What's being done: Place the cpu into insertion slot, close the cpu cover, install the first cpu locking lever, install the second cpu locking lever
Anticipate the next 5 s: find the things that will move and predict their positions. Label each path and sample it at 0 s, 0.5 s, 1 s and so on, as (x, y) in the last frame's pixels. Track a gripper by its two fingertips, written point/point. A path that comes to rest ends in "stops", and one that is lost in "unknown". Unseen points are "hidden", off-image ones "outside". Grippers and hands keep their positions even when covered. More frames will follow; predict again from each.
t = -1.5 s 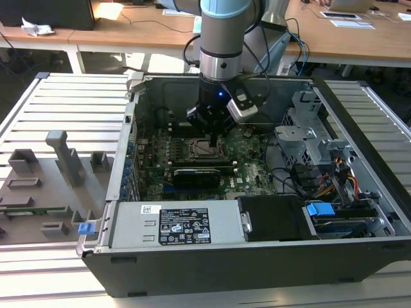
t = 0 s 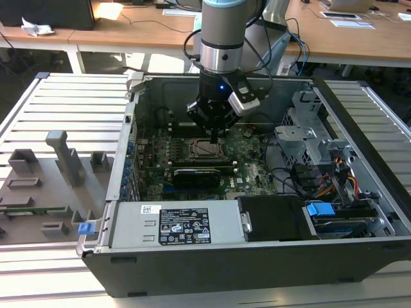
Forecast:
gripper: (214, 142)/(214, 142) (214, 141)/(214, 141) (214, 141)/(214, 141) (214, 141)/(214, 141) (215, 144)/(214, 144) (215, 150)/(215, 150) (216, 156)/(216, 156) (216, 158)/(216, 158) (216, 155)/(216, 155) (215, 154)/(215, 154) (210, 154)/(210, 154)

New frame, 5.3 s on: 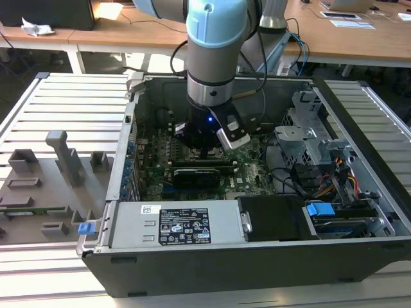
gripper: (204, 157)/(204, 157) (201, 157)/(200, 157) (197, 158)/(197, 158) (192, 159)/(192, 159) (188, 160)/(188, 160) stops

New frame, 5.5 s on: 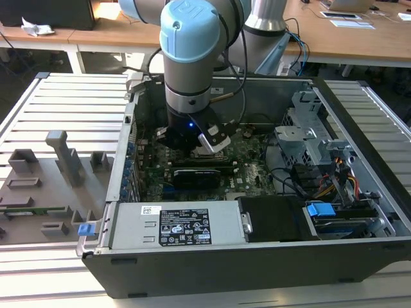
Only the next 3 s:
gripper: (188, 156)/(188, 156) (197, 158)/(196, 158) (204, 159)/(203, 159) (207, 159)/(207, 159) (210, 157)/(210, 157) (210, 151)/(210, 151) (211, 144)/(211, 144)

